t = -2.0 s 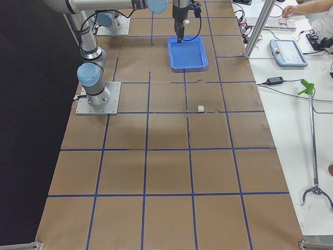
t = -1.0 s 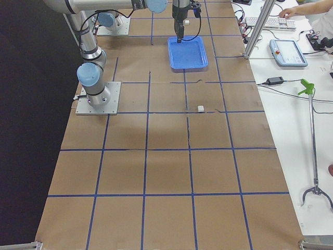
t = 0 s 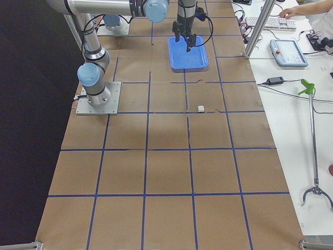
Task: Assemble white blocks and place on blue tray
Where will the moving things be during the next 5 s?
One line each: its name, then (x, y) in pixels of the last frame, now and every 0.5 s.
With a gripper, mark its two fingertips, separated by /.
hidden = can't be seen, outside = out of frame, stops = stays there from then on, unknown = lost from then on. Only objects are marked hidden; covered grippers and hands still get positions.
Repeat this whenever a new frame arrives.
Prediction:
small white block: hidden hidden hidden hidden (187, 23) (190, 26) (188, 32) (185, 42) (182, 49) (183, 50) hidden
robot's left gripper: (189, 12)/(188, 18) (187, 20)/(186, 26) (187, 22)/(186, 26) (187, 22)/(186, 26) (187, 22)/(187, 24) (191, 22)/(189, 25) (189, 34)/(186, 36) (185, 44)/(181, 45) (185, 49)/(181, 49) stops
robot's right gripper: (178, 44)/(189, 53) (178, 62)/(195, 66) (183, 80)/(200, 78) (190, 91)/(206, 90) (196, 104)/(211, 102) (194, 108)/(208, 108) (193, 109)/(207, 108) (194, 108)/(207, 107) (195, 109)/(206, 108) (198, 109)/(204, 108) (202, 100)/(208, 100)

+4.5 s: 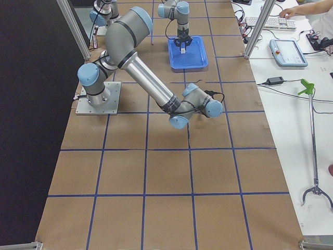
robot's left gripper: (186, 50)/(181, 50) (185, 51)/(181, 51) (189, 46)/(178, 47) (185, 31)/(173, 33) (180, 16)/(168, 17) (179, 7)/(168, 10) outside/(168, 4) outside outside outside outside
robot's right gripper: (199, 109)/(204, 108) (203, 99)/(208, 98) (201, 87)/(207, 86) (194, 74)/(199, 74) (191, 60)/(196, 59) (188, 50)/(193, 49) (187, 53)/(191, 53) (185, 55)/(189, 55) (184, 55)/(188, 55) stops

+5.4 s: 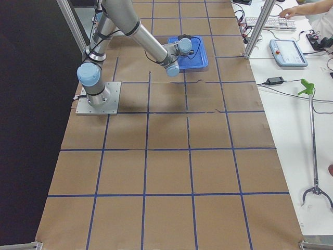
robot's right gripper: (182, 55)/(186, 55) (181, 55)/(185, 55) (180, 55)/(185, 55) (181, 55)/(185, 55) (181, 55)/(185, 55) (180, 55)/(186, 55) (180, 54)/(187, 54) (184, 48)/(196, 49) (189, 45)/(202, 48) (191, 45)/(204, 53) (189, 38)/(195, 48)

